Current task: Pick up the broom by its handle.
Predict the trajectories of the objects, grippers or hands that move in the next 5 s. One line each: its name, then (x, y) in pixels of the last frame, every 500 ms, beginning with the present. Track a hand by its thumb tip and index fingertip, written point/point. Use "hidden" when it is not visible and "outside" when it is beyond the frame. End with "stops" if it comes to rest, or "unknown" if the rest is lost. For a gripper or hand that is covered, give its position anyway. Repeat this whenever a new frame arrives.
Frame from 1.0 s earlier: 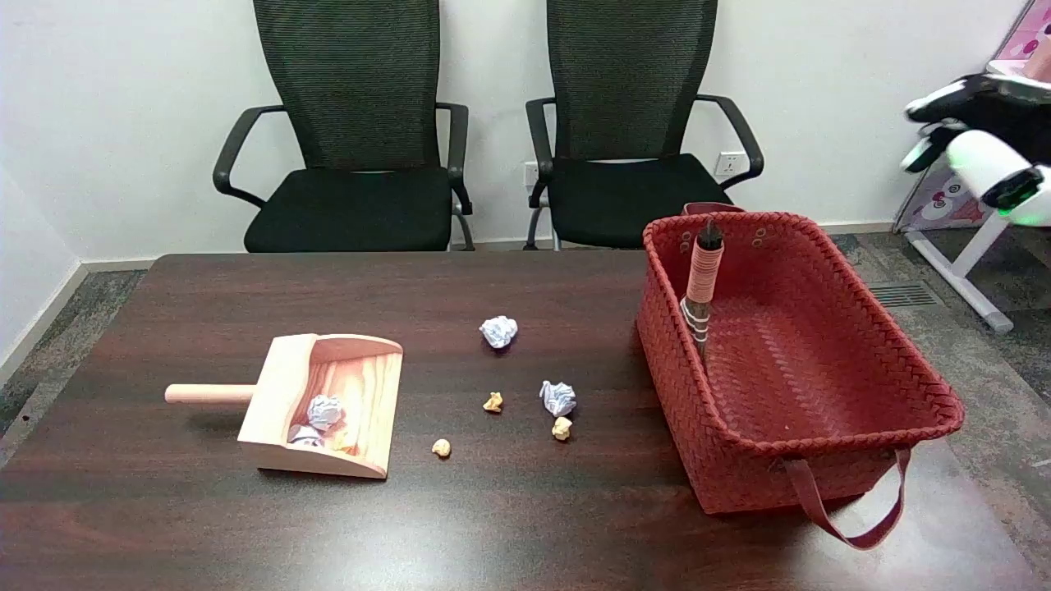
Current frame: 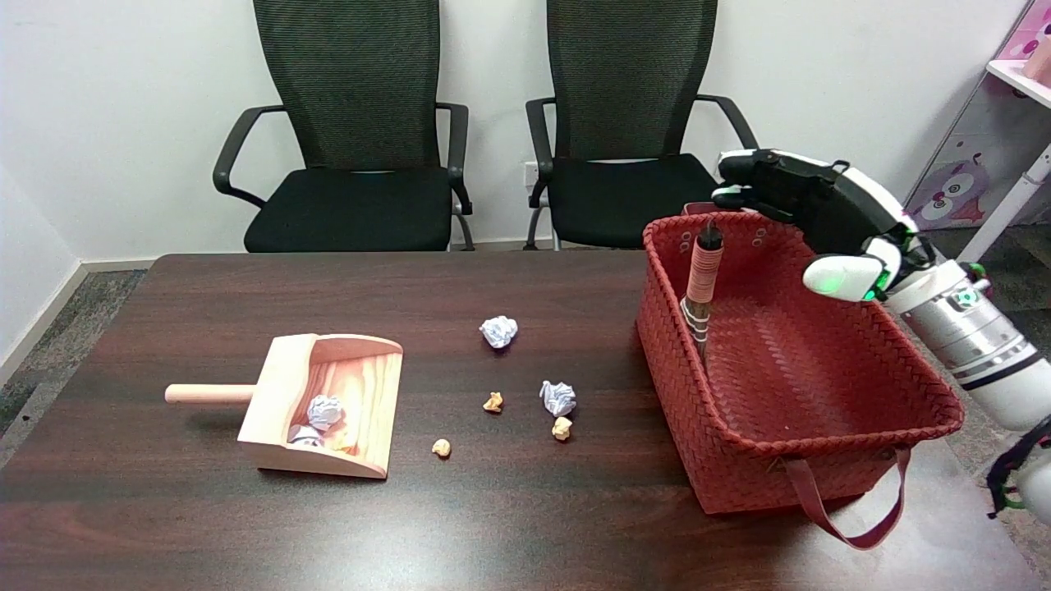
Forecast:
small straw broom with pink handle: (698, 325) (698, 325) (693, 323) (688, 318) (688, 318) (688, 318) (689, 318) (691, 318) (694, 320) (696, 313) (704, 272)
black and white robot hand: (808, 277)/(721, 163) (782, 281)/(709, 164) (726, 264)/(681, 177) (691, 256)/(654, 182) (679, 255)/(645, 188) (665, 259)/(637, 194) (649, 259)/(632, 200) (643, 259)/(644, 225) (641, 254)/(654, 235) (639, 239)/(661, 230) (647, 188)/(670, 185)

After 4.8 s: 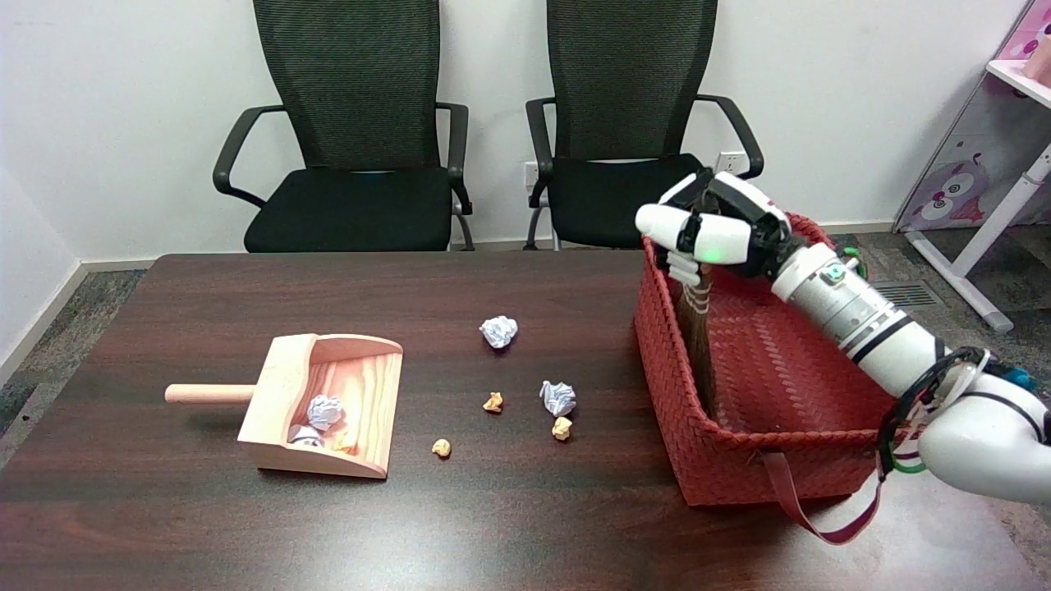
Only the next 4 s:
small straw broom with pink handle: (696, 295) (716, 237) (724, 183) (717, 145) (702, 146) (689, 170) (683, 197) (685, 187) (690, 167)
black and white robot hand: (640, 218)/(663, 212) (656, 143)/(681, 145) (672, 64)/(697, 74) (687, 12)/(711, 18) (682, 0)/(706, 11) (664, 11)/(691, 34) (648, 40)/(676, 67) (656, 28)/(683, 57) (670, 7)/(695, 36)

